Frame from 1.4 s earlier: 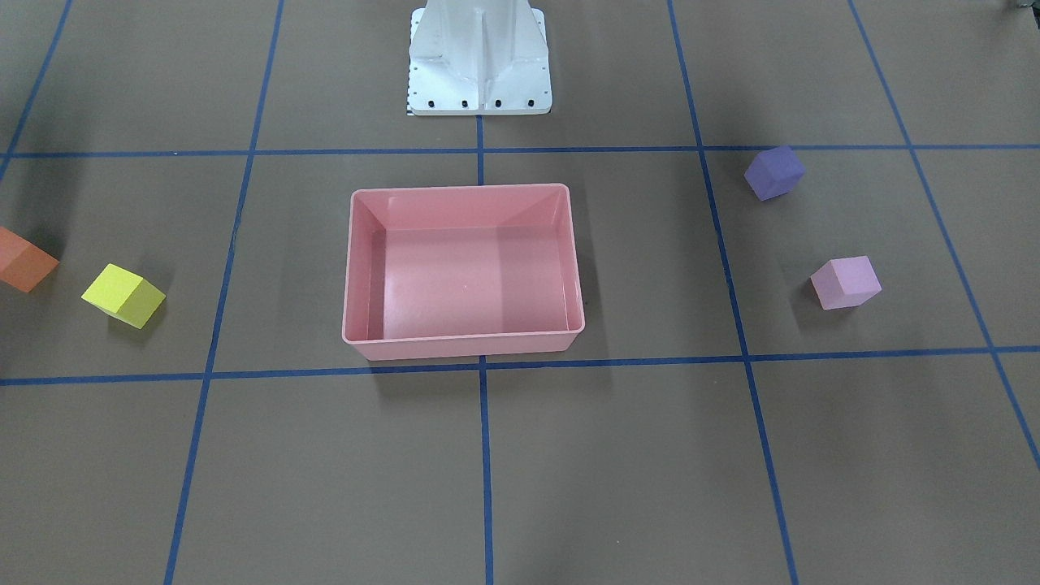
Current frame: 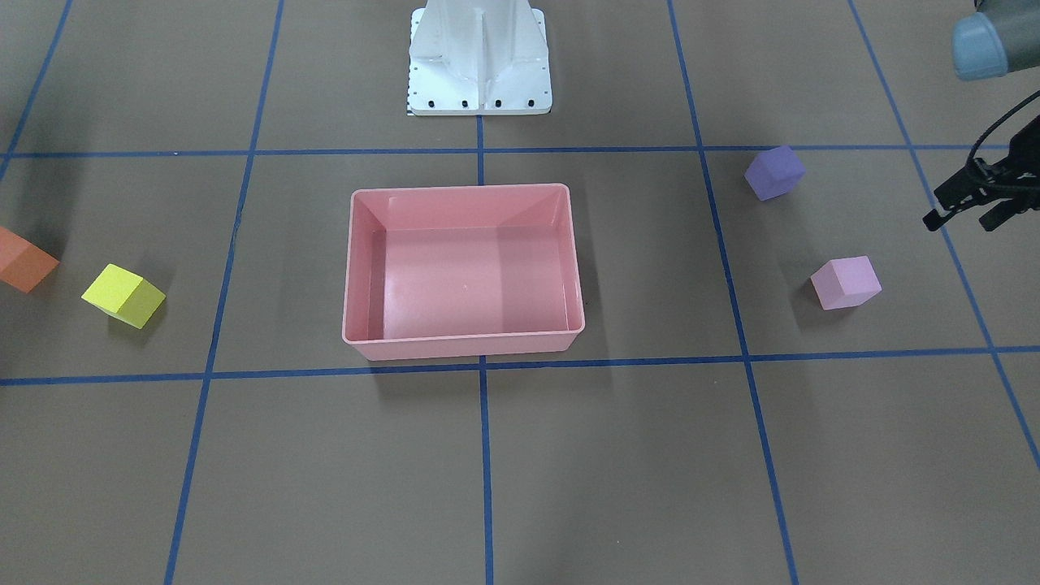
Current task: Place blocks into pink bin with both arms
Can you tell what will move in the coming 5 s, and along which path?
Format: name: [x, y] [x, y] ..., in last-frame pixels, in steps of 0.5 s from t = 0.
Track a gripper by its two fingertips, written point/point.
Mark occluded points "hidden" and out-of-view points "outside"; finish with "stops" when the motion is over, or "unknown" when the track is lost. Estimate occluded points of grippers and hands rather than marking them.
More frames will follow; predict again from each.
light pink cube: [847, 283] [847, 283] [847, 283] [847, 283] [847, 283] [847, 283] [839, 277] [828, 270] [790, 258] [713, 245] [619, 231]
robot's left gripper: [981, 227]/[928, 227] [923, 244]/[870, 247] [897, 258]/[845, 263] [891, 265]/[839, 270] [879, 270]/[827, 274] [871, 276]/[820, 281] [861, 282]/[821, 286] [844, 269]/[813, 271] [808, 256]/[772, 261] [747, 236]/[707, 245] [626, 215]/[585, 226]
robot's right gripper: outside outside outside outside outside outside outside outside outside [62, 272]/outside [91, 283]/[30, 280]

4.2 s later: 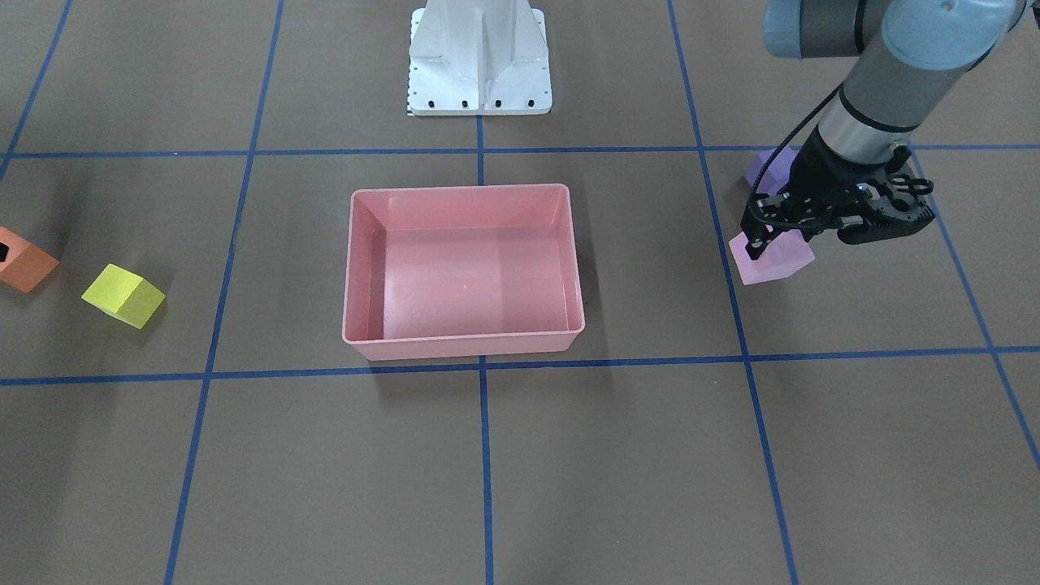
light pink cube: [772, 253] [678, 240] [584, 226] [506, 218] [484, 235] [463, 252] [456, 260] [473, 280] [471, 290] stops
yellow cube: [123, 296] [123, 296] [123, 296] [123, 296] [123, 296] [123, 296] [123, 296] [124, 295] [126, 283] [135, 269] [149, 256]
robot's left gripper: [791, 249]/[753, 256] [707, 228]/[666, 238] [587, 210]/[546, 220] [519, 212]/[478, 223] [484, 237]/[446, 248] [476, 250]/[439, 261] [471, 250]/[433, 261] [481, 243]/[420, 259] stops
robot's right gripper: outside [77, 276]/[15, 274] [100, 287]/[40, 283] [135, 295]/[77, 290] [141, 299]/[83, 292] [136, 297]/[79, 290] [126, 294]/[68, 287] [128, 292]/[70, 284] [149, 288]/[92, 282] [146, 290]/[98, 285] [128, 288]/[124, 288]

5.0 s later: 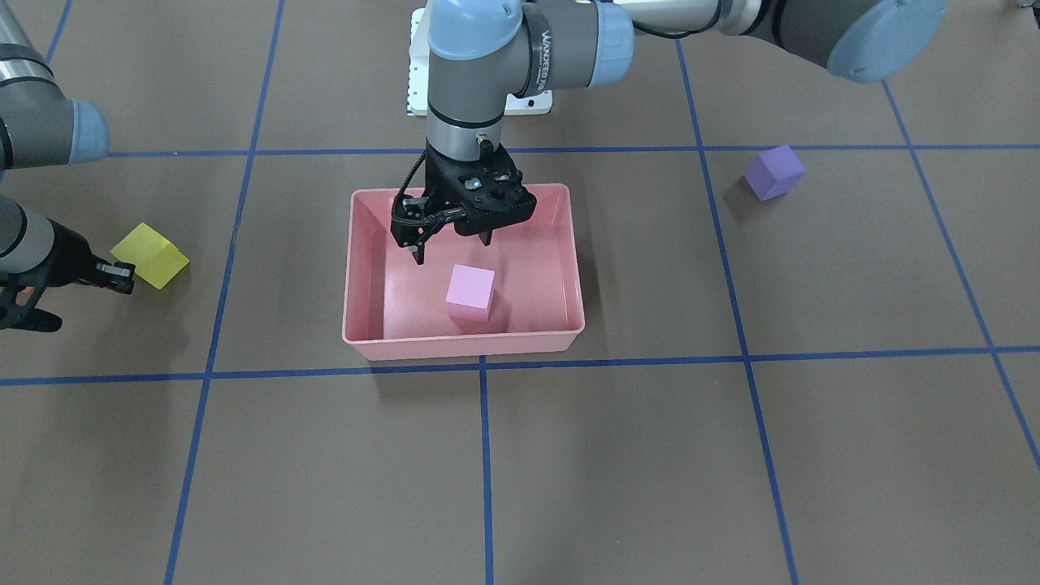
yellow cube: [149, 255] [149, 255] [149, 255] [149, 256] [149, 257] [153, 260] [157, 263] [201, 262] [273, 257] [337, 245] [370, 239]
robot's left gripper: [482, 244]/[422, 261] [483, 245]/[422, 262] [484, 247]/[424, 264] [485, 247]/[424, 264] [485, 247]/[424, 264] [487, 247]/[425, 263] [579, 254]/[515, 263] [763, 237]/[699, 238] [851, 189]/[791, 201] [843, 178]/[792, 195] [809, 164]/[760, 182]
robot's right gripper: [129, 288]/[123, 288] [142, 288]/[105, 284] [146, 279]/[89, 273] [165, 267]/[109, 262] [177, 258]/[123, 252] [181, 254]/[146, 249] [185, 248]/[147, 246] [195, 256]/[155, 259] [296, 246]/[252, 252] [367, 235]/[323, 241] [399, 232]/[356, 237]

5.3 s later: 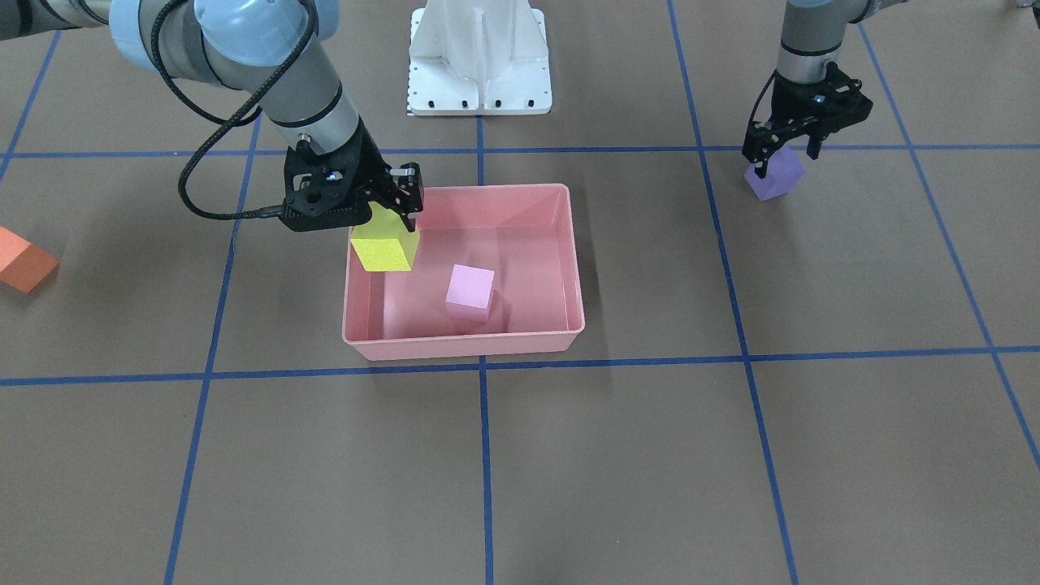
yellow cube: [385, 237] [388, 237] [390, 237] [405, 242] [422, 249] stops
purple cube: [774, 172] [774, 172] [774, 172] [774, 172] [772, 174] [767, 178] [728, 181] [644, 182] [594, 193] [557, 209] [519, 224]
robot's left gripper: [810, 159]/[761, 177] [811, 155]/[762, 172] [802, 154]/[755, 171] [799, 156]/[754, 172] [788, 160]/[760, 170] [795, 158]/[766, 167] [747, 169]/[716, 178] [659, 166]/[626, 175] [578, 179]/[543, 189] [552, 193]/[518, 204] [524, 214]/[490, 225]
robot's right gripper: [408, 231]/[367, 235] [413, 229]/[372, 233] [413, 229]/[373, 234] [419, 228]/[366, 233] [420, 220]/[357, 227] [366, 230]/[298, 235] [272, 253]/[201, 257] [159, 265]/[80, 284] [68, 258]/outside [35, 249]/outside [21, 242]/outside

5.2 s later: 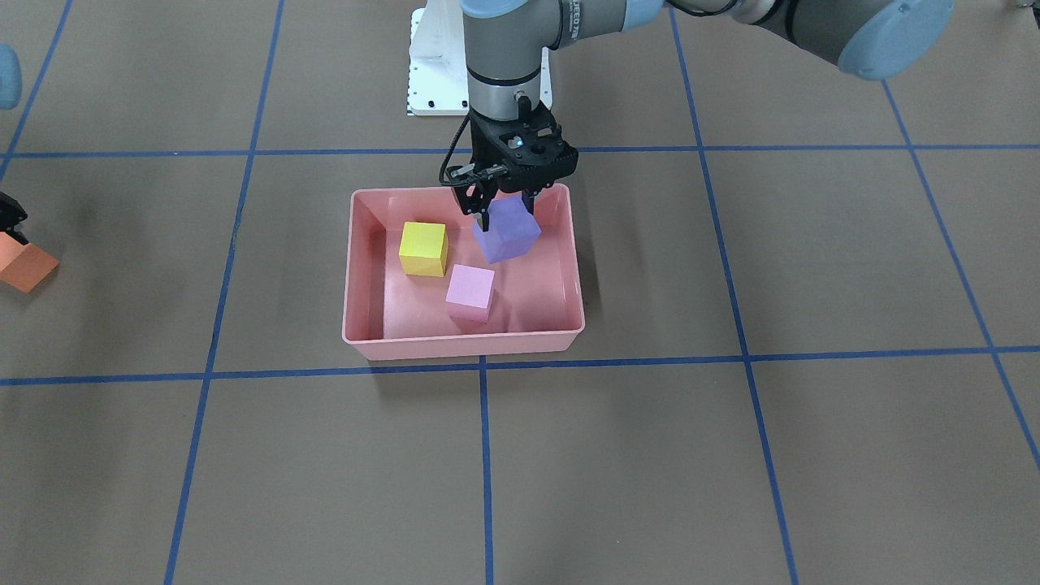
purple cube: [507, 229] [532, 263] stops
robot's left gripper: [525, 216]/[488, 229] [539, 213]/[479, 232] [541, 216]/[481, 235] [545, 218]/[485, 237] [546, 220]/[486, 239] [547, 220]/[487, 240] [548, 221]/[489, 241] [548, 222]/[488, 241] [547, 221]/[488, 241] [547, 221]/[489, 241] [553, 228]/[495, 246]

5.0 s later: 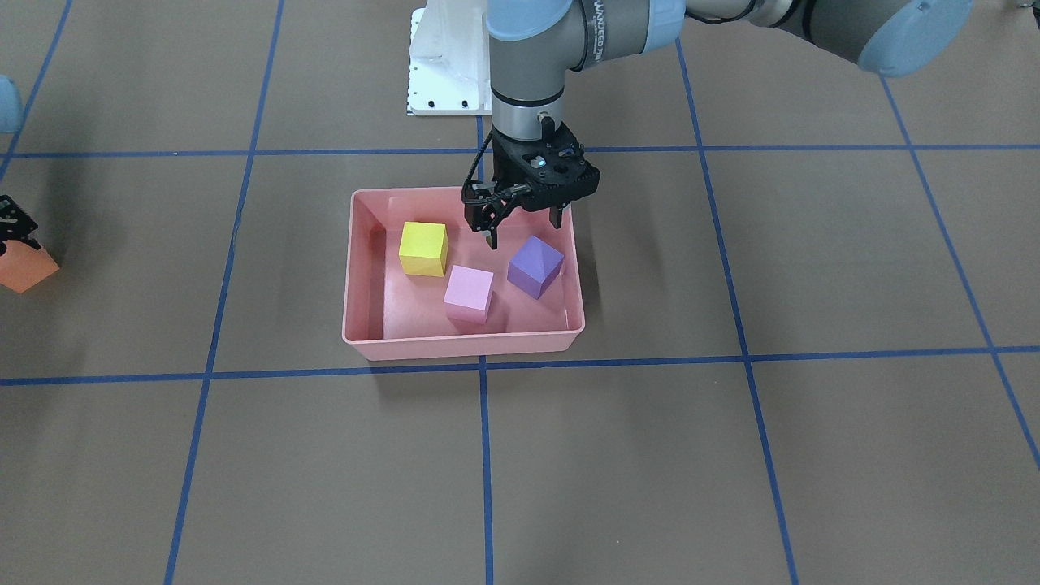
orange cube: [21, 263] [17, 268] [12, 272] [142, 254] [300, 233] [350, 258] [399, 282] [414, 295] stops
robot's left gripper: [553, 228]/[495, 246] [556, 226]/[496, 243] [646, 245]/[579, 256] [789, 263]/[718, 270] [895, 263]/[819, 264] [932, 265]/[857, 263] [928, 264]/[854, 261] [965, 264]/[891, 266] outside/[1009, 263] outside outside
robot's right gripper: [33, 244]/outside [17, 246]/outside [6, 250]/outside [161, 246]/[109, 261] [336, 223]/[289, 232] [417, 223]/[373, 230] [431, 247]/[383, 256] [393, 267]/[327, 277] [200, 294]/[120, 309] outside outside

